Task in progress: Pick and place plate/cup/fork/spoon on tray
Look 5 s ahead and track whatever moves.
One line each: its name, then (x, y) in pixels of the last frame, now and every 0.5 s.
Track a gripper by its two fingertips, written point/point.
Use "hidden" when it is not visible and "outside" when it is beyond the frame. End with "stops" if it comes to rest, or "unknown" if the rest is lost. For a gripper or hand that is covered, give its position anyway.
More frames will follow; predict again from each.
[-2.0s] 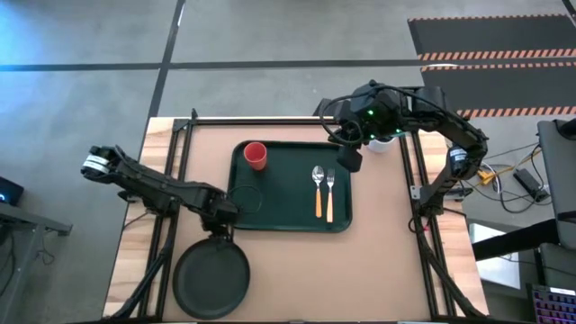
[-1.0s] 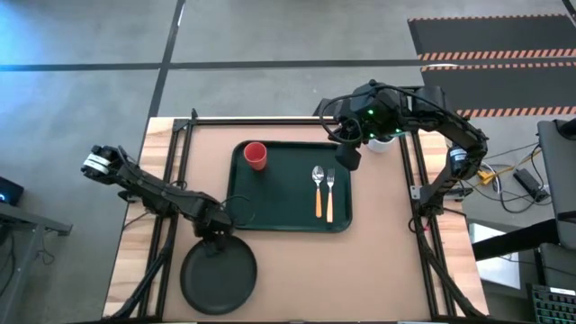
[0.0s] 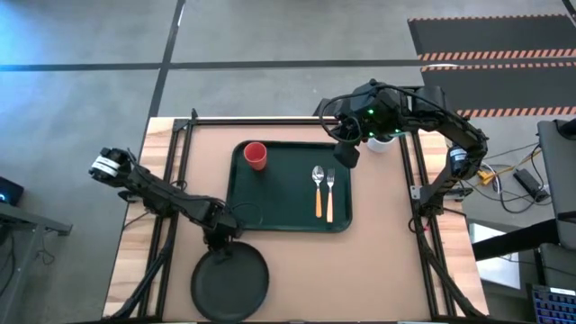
black round plate: (229, 282) (265, 262) (276, 250) (286, 236) (292, 204) (281, 193) (279, 191) (279, 196) (279, 202) (275, 202) (285, 203)
red cup: (256, 156) (256, 156) (256, 156) (256, 156) (256, 156) (256, 156) (256, 156) (252, 160) (249, 164) stops
robot's left gripper: (220, 252)/(220, 252) (242, 239)/(242, 239) (253, 232)/(253, 232) (259, 219)/(259, 219) (264, 192)/(264, 192) (253, 182)/(253, 182) (251, 178)/(251, 178) (253, 188)/(253, 188) (254, 189)/(254, 189) (250, 190)/(251, 191) (254, 190)/(258, 192)

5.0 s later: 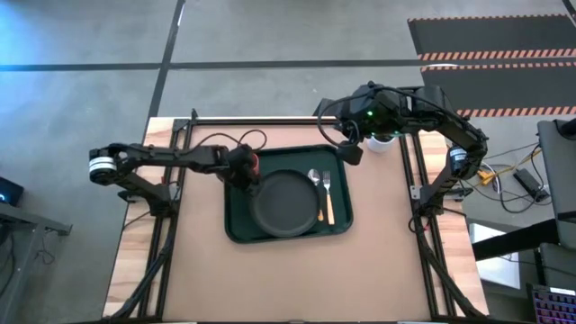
robot's left gripper: (254, 190)/(258, 192) (248, 187)/(252, 189) (235, 162)/(238, 165) (223, 149)/(226, 153) (218, 152)/(221, 156) stops
robot's right gripper: (335, 127)/(335, 127) (338, 138)/(338, 138) (331, 179)/(331, 179) (318, 181)/(318, 181) (307, 172)/(307, 172) (311, 171)/(311, 171) (316, 181)/(316, 181) (310, 177)/(310, 176) (317, 179)/(317, 179) (314, 182)/(314, 182) (306, 187)/(306, 187)

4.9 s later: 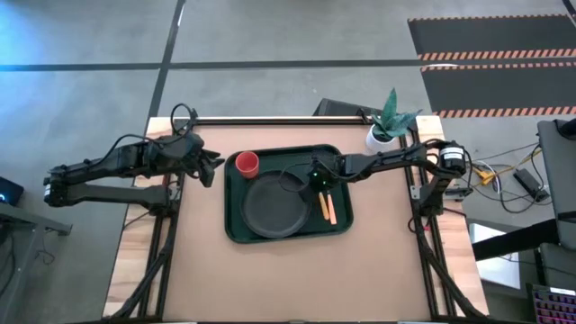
robot's right gripper: (307, 186)/(307, 186) (307, 177)/(307, 177) (308, 157)/(308, 157) (295, 158)/(295, 158) (283, 151)/(283, 151) (261, 167)/(261, 167) (253, 164)/(253, 164) (272, 162)/(272, 162) (280, 156)/(280, 156) (279, 156)/(279, 156) (281, 147)/(281, 147)

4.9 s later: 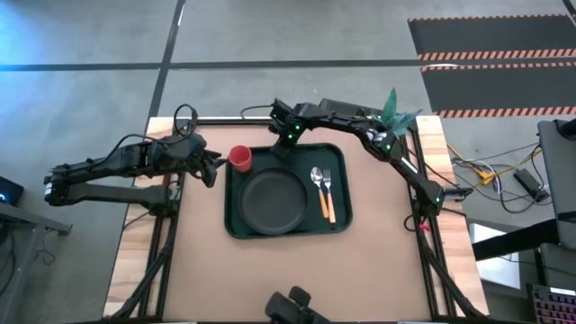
robot's right gripper: (280, 148)/(280, 148) (293, 154)/(293, 154) (313, 172)/(313, 172) (319, 184)/(319, 184) (322, 192)/(322, 192) (324, 195)/(324, 195) (319, 195)/(319, 195) (320, 195)/(320, 195) stops

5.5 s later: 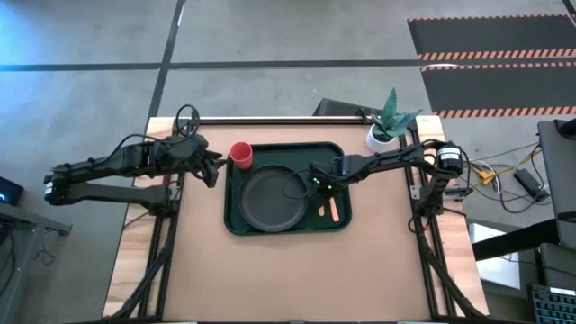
robot's right gripper: (321, 195)/(321, 195) (318, 193)/(318, 193) (324, 182)/(324, 182) (328, 182)/(328, 182) (325, 182)/(325, 182) (325, 182)/(325, 182) (325, 183)/(325, 183) (323, 179)/(323, 179) (319, 181)/(319, 181) (320, 179)/(320, 179) (321, 176)/(321, 176)

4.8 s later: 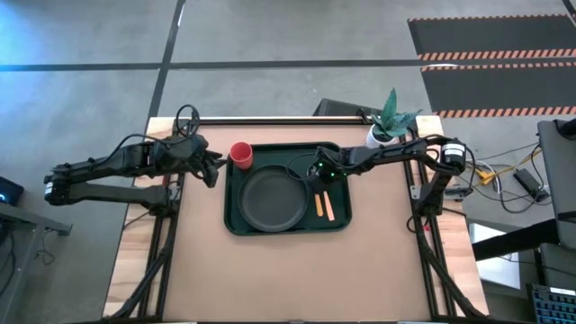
black round plate: (274, 198) (274, 198) (274, 198) (274, 198) (274, 198) (274, 198) (274, 198) (274, 198) (274, 204) (276, 214) (277, 224)
dark green tray: (288, 189) (288, 189) (288, 189) (288, 189) (288, 189) (288, 189) (288, 189) (288, 189) (289, 194) (290, 203) (291, 212)
red cup: (241, 156) (241, 156) (241, 156) (241, 156) (241, 156) (241, 156) (241, 156) (241, 156) (241, 162) (240, 171) (239, 181)
spoon with orange handle: (316, 191) (316, 191) (316, 191) (315, 191) (315, 191) (315, 191) (315, 191) (315, 191) (316, 195) (318, 202) (320, 210)
fork with orange handle: (327, 194) (324, 191) (325, 193) (326, 193) (326, 193) (326, 193) (326, 193) (326, 193) (327, 198) (329, 205) (330, 212)
robot's left gripper: (222, 155)/(226, 159) (222, 155)/(226, 159) (222, 155)/(226, 159) (222, 155)/(226, 159) (220, 150)/(224, 154) (230, 139)/(231, 141) (246, 126)/(246, 126) (239, 127)/(239, 127) (234, 129)/(234, 129) (234, 130)/(234, 130) (234, 135)/(234, 135)
robot's right gripper: (321, 177)/(321, 177) (326, 175)/(326, 175) (326, 175)/(327, 175) (315, 169)/(315, 169) (309, 159)/(310, 159) (309, 138)/(309, 137) (317, 132)/(317, 132) (296, 136)/(296, 135) (284, 141)/(285, 141) (282, 152)/(282, 152) (282, 165)/(282, 165)

